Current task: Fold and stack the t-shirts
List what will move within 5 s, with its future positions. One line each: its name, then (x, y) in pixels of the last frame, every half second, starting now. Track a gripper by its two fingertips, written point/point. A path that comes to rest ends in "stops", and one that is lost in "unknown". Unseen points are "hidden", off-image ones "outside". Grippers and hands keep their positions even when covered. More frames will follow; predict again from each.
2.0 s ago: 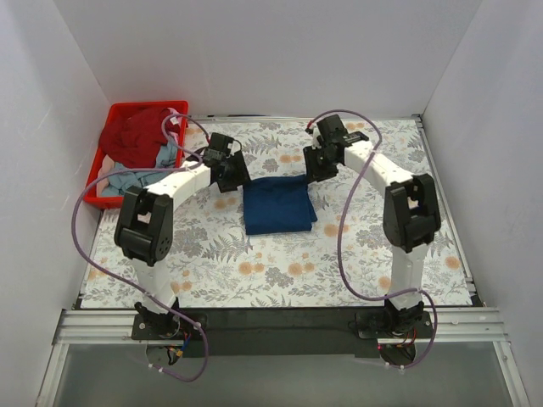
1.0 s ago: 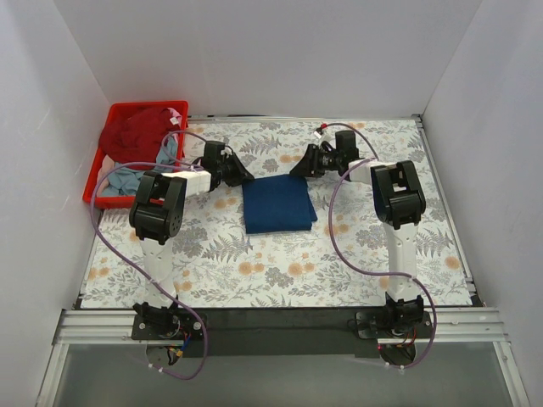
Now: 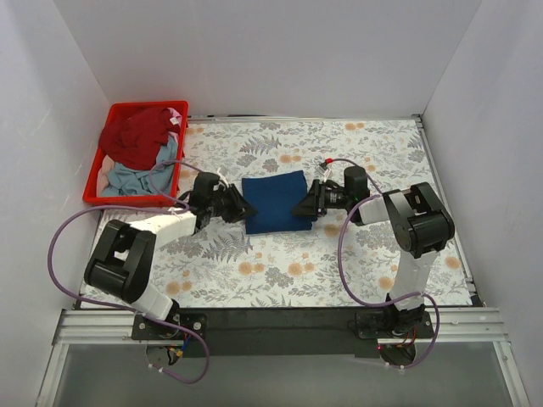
folded navy blue t-shirt: (277, 204) (277, 204) (277, 204) (277, 204) (277, 204) (277, 204) (277, 204) (277, 204) (277, 204) (311, 191) (347, 177)
robot's left gripper: (254, 213)/(257, 211) (246, 232)/(249, 230) (258, 202)/(261, 200) (259, 223)/(262, 221) (256, 222)/(258, 220) (251, 220)/(254, 218) (232, 204)/(237, 201) (197, 193)/(213, 188) (197, 196)/(213, 191) (198, 196)/(214, 191) (206, 200)/(222, 197)
robot's right gripper: (290, 211)/(293, 212) (299, 215)/(301, 217) (284, 188)/(286, 190) (266, 215)/(269, 219) (268, 215)/(272, 218) (265, 207)/(268, 211) (277, 192)/(284, 193) (307, 205)/(319, 204) (303, 209)/(308, 209) (323, 197)/(323, 197) (395, 164)/(400, 164)

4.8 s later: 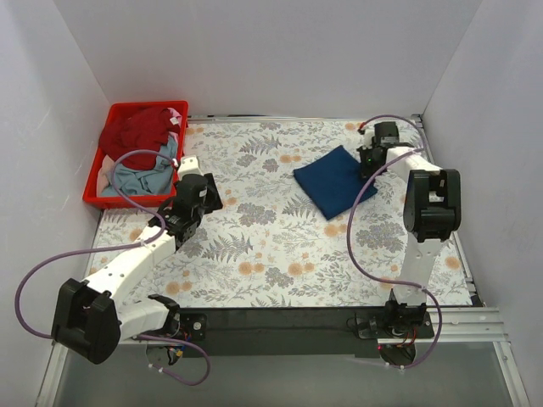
folded navy blue t-shirt: (335, 181) (361, 172) (369, 168) (370, 168) (372, 167) (385, 159) (401, 146) (404, 140) stops
robot's left gripper: (201, 198)/(217, 194) (205, 200)/(221, 197) (204, 199)/(221, 196) (204, 198)/(220, 195) (204, 198)/(220, 195) (204, 200)/(220, 197) (205, 206)/(221, 204) stops
robot's right gripper: (363, 176)/(363, 176) (378, 159)/(389, 156) (334, 174)/(343, 169) (336, 185)/(344, 180) (347, 185)/(350, 182) (365, 176)/(365, 176) (379, 155)/(379, 155) (379, 149)/(379, 149) (377, 146)/(377, 146) stops

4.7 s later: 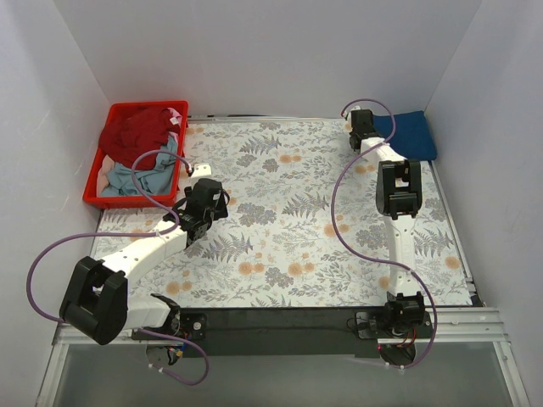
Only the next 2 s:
robot's left gripper: (205, 207)/(221, 204) (205, 207)/(221, 204) (194, 183)/(213, 178) (137, 176)/(165, 161) (145, 206)/(170, 189)
robot's right gripper: (379, 144)/(379, 144) (371, 145)/(379, 141) (361, 112)/(383, 106) (390, 158)/(428, 154) (376, 180)/(410, 175)

